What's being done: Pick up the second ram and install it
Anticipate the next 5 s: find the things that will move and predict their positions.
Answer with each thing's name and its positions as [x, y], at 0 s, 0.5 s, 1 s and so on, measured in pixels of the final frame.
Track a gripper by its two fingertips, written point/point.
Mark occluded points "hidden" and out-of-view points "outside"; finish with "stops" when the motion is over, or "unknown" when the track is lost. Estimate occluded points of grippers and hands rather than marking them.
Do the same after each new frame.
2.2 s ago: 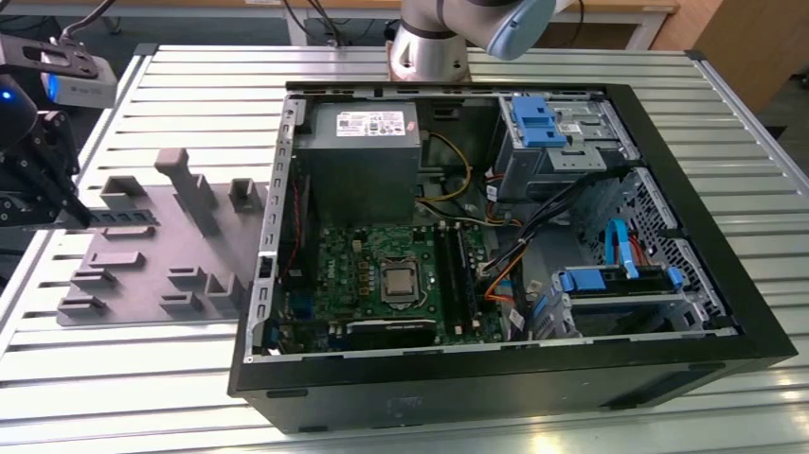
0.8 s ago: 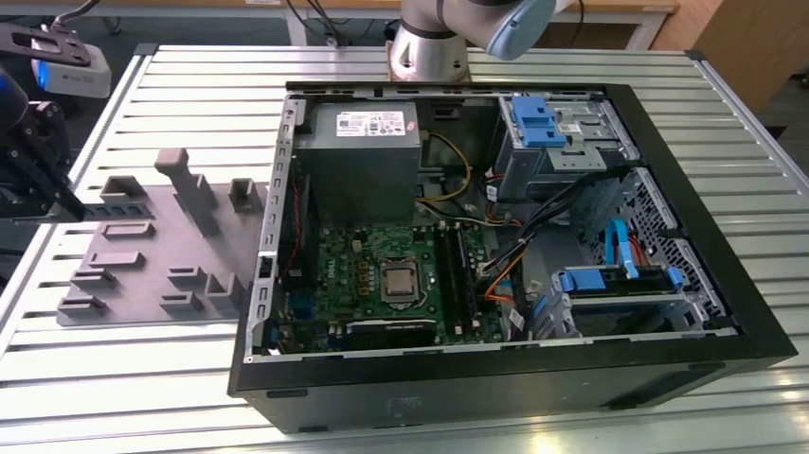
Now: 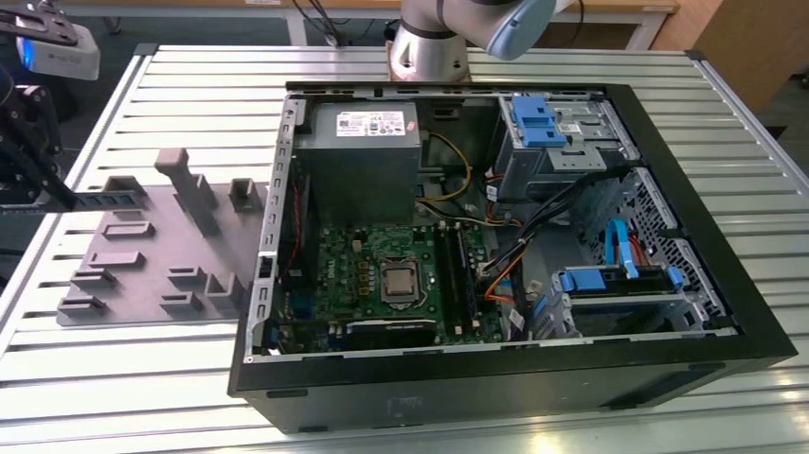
RAM stick: [76, 202] [70, 195] [62, 187] [52, 179] [42, 170] [34, 161] [29, 155] [28, 154] [30, 154] [38, 154] [46, 154]
gripper: [65, 208]/[63, 212] [57, 201]/[55, 204] [51, 194]/[49, 198] [44, 186]/[42, 190] [35, 177]/[33, 181] [25, 167]/[23, 171] [18, 160]/[16, 164] [18, 160]/[16, 164] [19, 160]/[17, 164] [28, 160]/[26, 164] [37, 160]/[35, 163]

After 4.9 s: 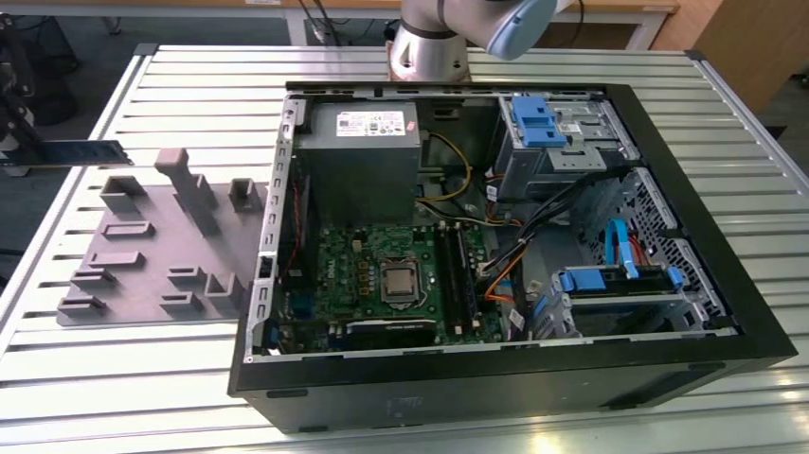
RAM stick: [44, 154] [51, 154] [58, 154] [61, 154] [63, 154] [65, 154] [67, 154] [69, 154] [72, 154] [76, 155] [79, 155]
gripper: [35, 160]/[33, 163] [42, 160]/[40, 163] [49, 160]/[47, 163] [52, 159]/[50, 163] [54, 159]/[52, 163] [56, 159]/[54, 163] [59, 159]/[57, 163] [61, 159]/[59, 163] [64, 159]/[62, 163] [69, 160]/[66, 163] [71, 160]/[69, 163]

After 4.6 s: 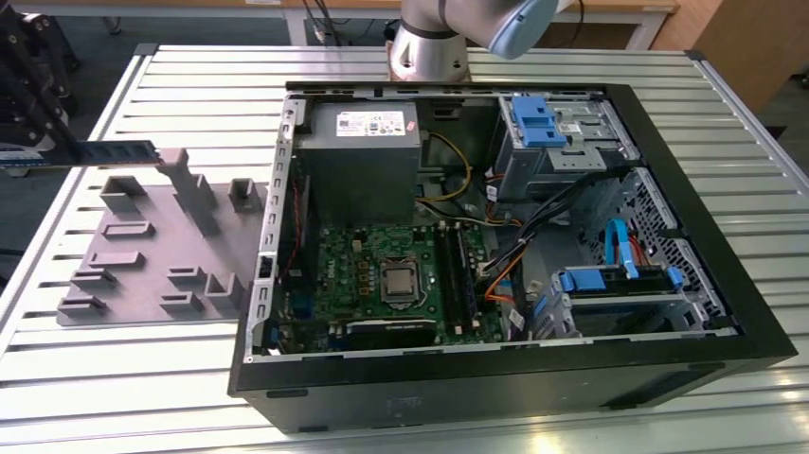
RAM stick: [77, 155] [79, 155] [82, 155] [84, 155] [86, 155] [88, 155] [90, 155] stops
gripper: [69, 160]/[67, 163] [71, 160]/[69, 164] [74, 160]/[72, 164] [77, 160]/[75, 164] [79, 160]/[77, 164] [81, 161]/[79, 164] [83, 161]/[81, 164] [85, 161]/[83, 164] stops

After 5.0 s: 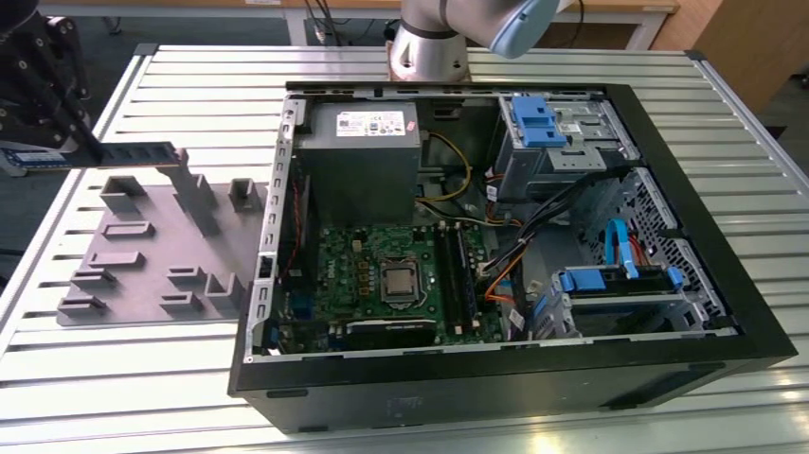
RAM stick: [96, 155] [98, 155] [100, 156] [102, 156] [107, 156] [111, 156] [116, 156] [120, 156] [125, 156] [129, 156] [132, 156]
gripper: [90, 161]/[88, 165] [91, 161]/[90, 165] [94, 161]/[92, 165] [96, 162]/[94, 165] [99, 162]/[97, 165] [105, 162]/[103, 165] [111, 162]/[109, 166] [117, 162]/[115, 166] [121, 162]/[120, 166] stops

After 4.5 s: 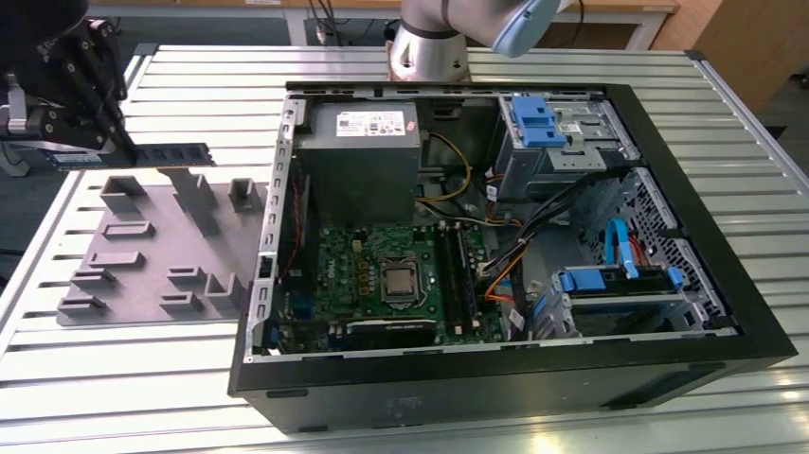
RAM stick: [129, 156] [132, 156] [135, 156] [137, 156] [140, 156] [143, 156] [146, 156] [150, 156] [152, 156] stops
gripper: [125, 162]/[123, 166] [127, 162]/[126, 166] [129, 162]/[128, 166] [133, 162]/[132, 166] [136, 162]/[134, 166] [138, 163]/[137, 166] [141, 163]/[139, 166] [144, 163]/[142, 166] [146, 163]/[145, 166] stops

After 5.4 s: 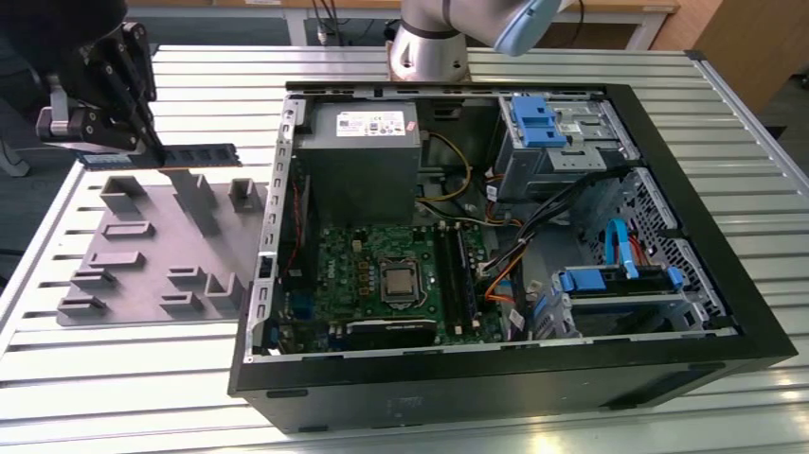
RAM stick: [158, 156] [160, 156] [163, 156] [165, 156] [167, 156] [171, 156] [174, 156] [177, 157] [180, 158] [183, 158] [187, 158]
gripper: [152, 163]/[151, 166] [155, 163]/[153, 166] [157, 163]/[156, 167] [159, 163]/[158, 167] [162, 163]/[161, 167] [165, 163]/[164, 167] [169, 163]/[168, 167] [172, 163]/[171, 167] [176, 163]/[175, 167] [180, 164]/[178, 167] [183, 164]/[182, 167]

